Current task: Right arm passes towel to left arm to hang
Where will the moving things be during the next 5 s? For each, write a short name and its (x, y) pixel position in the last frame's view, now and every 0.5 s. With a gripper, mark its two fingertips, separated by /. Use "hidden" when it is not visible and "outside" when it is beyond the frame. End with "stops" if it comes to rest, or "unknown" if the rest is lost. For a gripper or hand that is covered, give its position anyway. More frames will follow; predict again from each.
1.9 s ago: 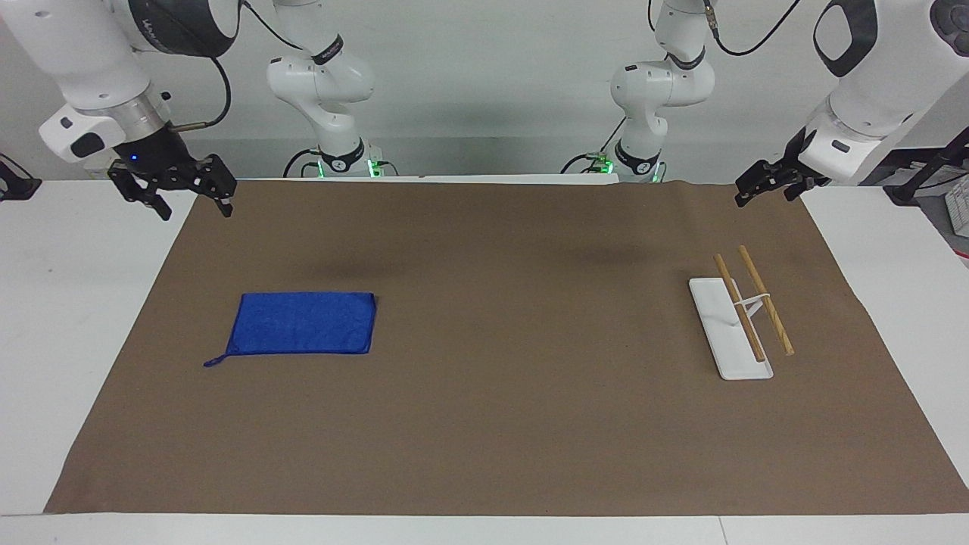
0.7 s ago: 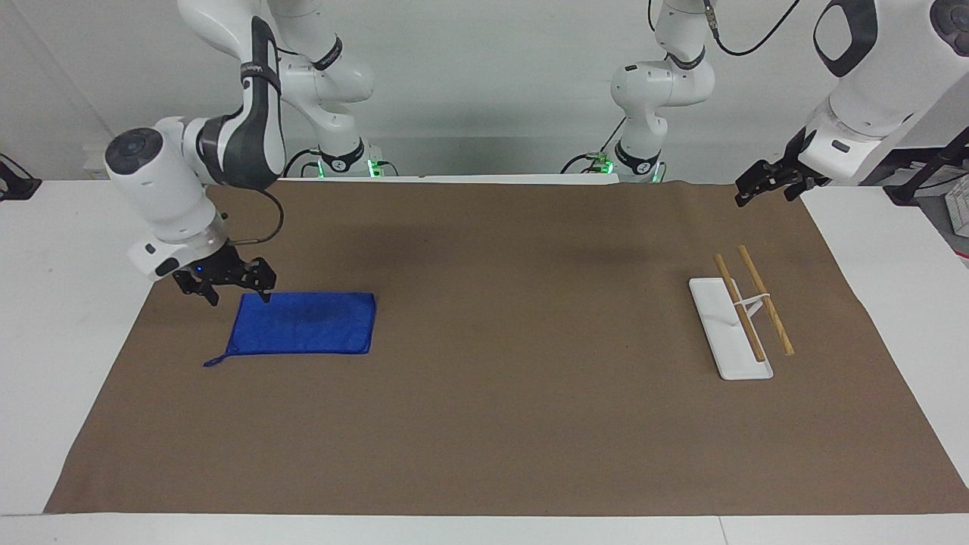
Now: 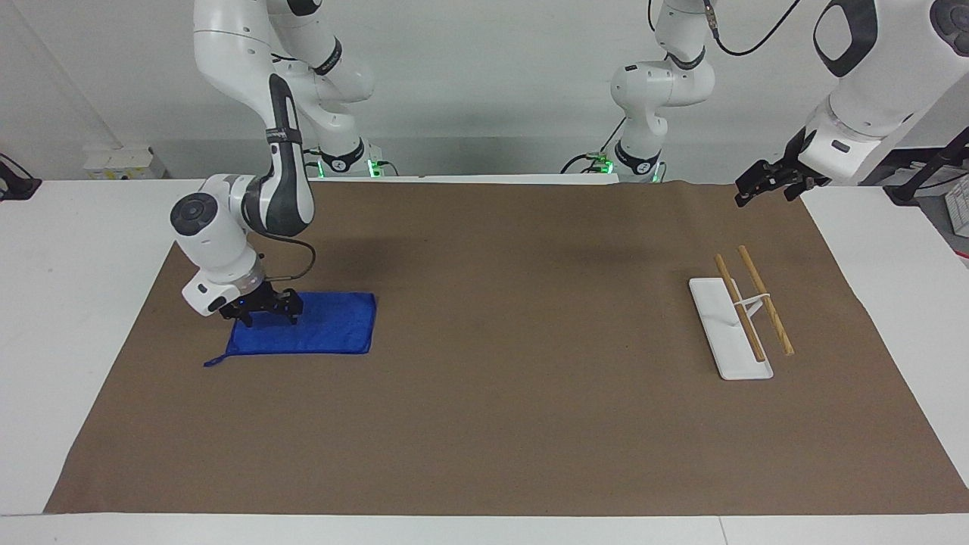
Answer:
blue towel: (303, 324) (303, 324) (303, 324) (319, 318) (376, 294) (510, 261) (600, 233) (626, 223) (632, 219) stops
robot's left gripper: (742, 202)/(788, 195) (742, 202)/(788, 195) (742, 202)/(788, 195) (742, 202)/(788, 195) (742, 202)/(788, 195) (731, 209)/(771, 197) (701, 254)/(695, 222) (688, 255)/(672, 218) (673, 254)/(658, 218) (659, 258)/(644, 231) (649, 247)/(648, 245)
robot's right gripper: (253, 326)/(295, 324) (258, 329)/(297, 326) (270, 330)/(291, 328) (287, 322)/(290, 322) (369, 280)/(371, 281) (505, 245)/(507, 247) (602, 219)/(603, 221) (620, 215)/(621, 217) (626, 209)/(626, 211) stops

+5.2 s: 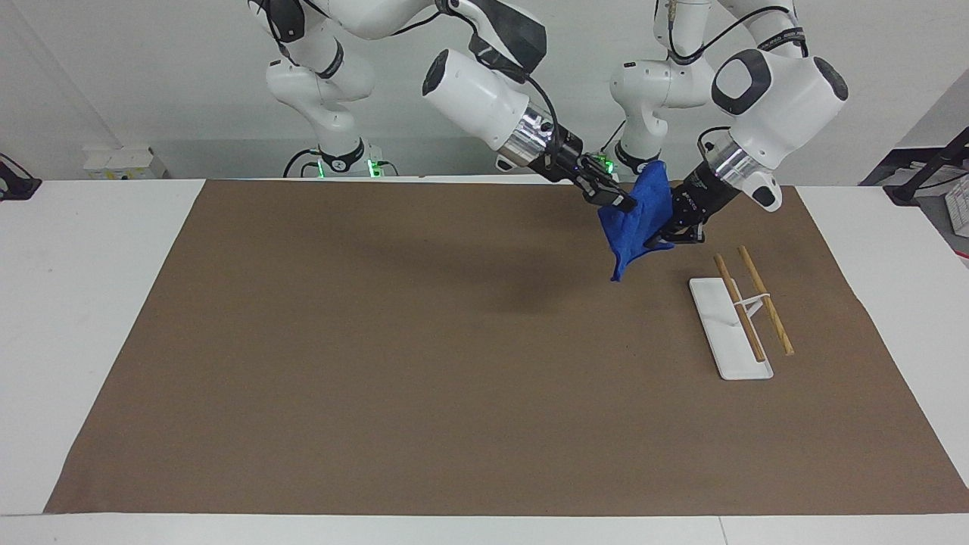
blue towel: (637, 218) (618, 261) (635, 285) (671, 283) (714, 287) (737, 301) (755, 308) (768, 313) stops
robot's left gripper: (649, 246)/(649, 246) (650, 247)/(649, 246) (669, 260)/(669, 259) (688, 264)/(688, 264) (738, 281)/(738, 281) (767, 296)/(767, 295) (790, 305)/(790, 305) (818, 307)/(818, 307) (838, 307)/(838, 307) (830, 295)/(830, 295) (820, 290)/(820, 290)
robot's right gripper: (631, 205)/(632, 207) (627, 197)/(633, 214) (604, 209)/(623, 224) (518, 271)/(552, 267) (369, 288)/(413, 283) (236, 262)/(286, 263) (219, 234)/(270, 238) (214, 225)/(266, 229) stops

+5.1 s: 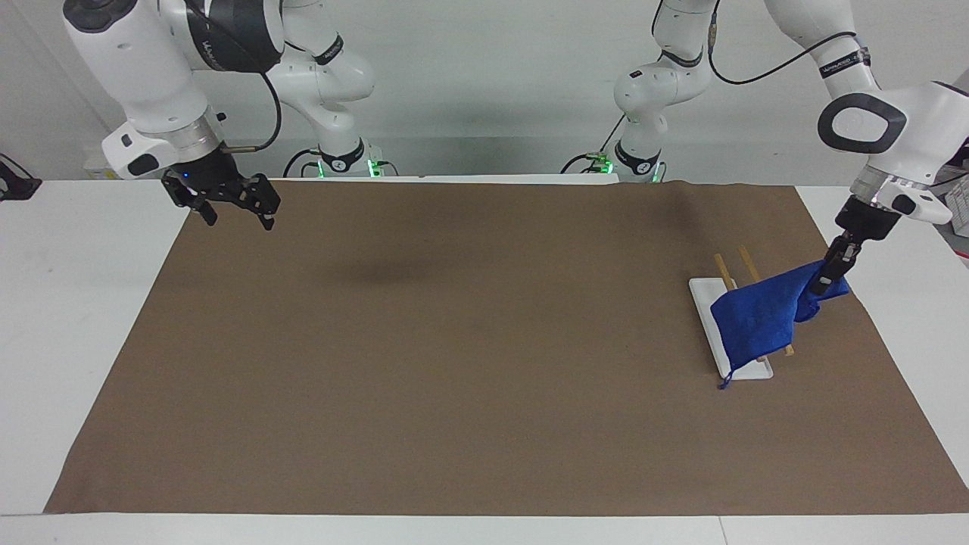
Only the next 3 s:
blue towel: (766, 315) (757, 317) (746, 321) stops
robot's left gripper: (819, 290)/(819, 290) (820, 289)/(825, 283) (841, 275)/(861, 259) (778, 224)/(816, 212) (736, 199)/(782, 193) (726, 207)/(771, 202) unknown

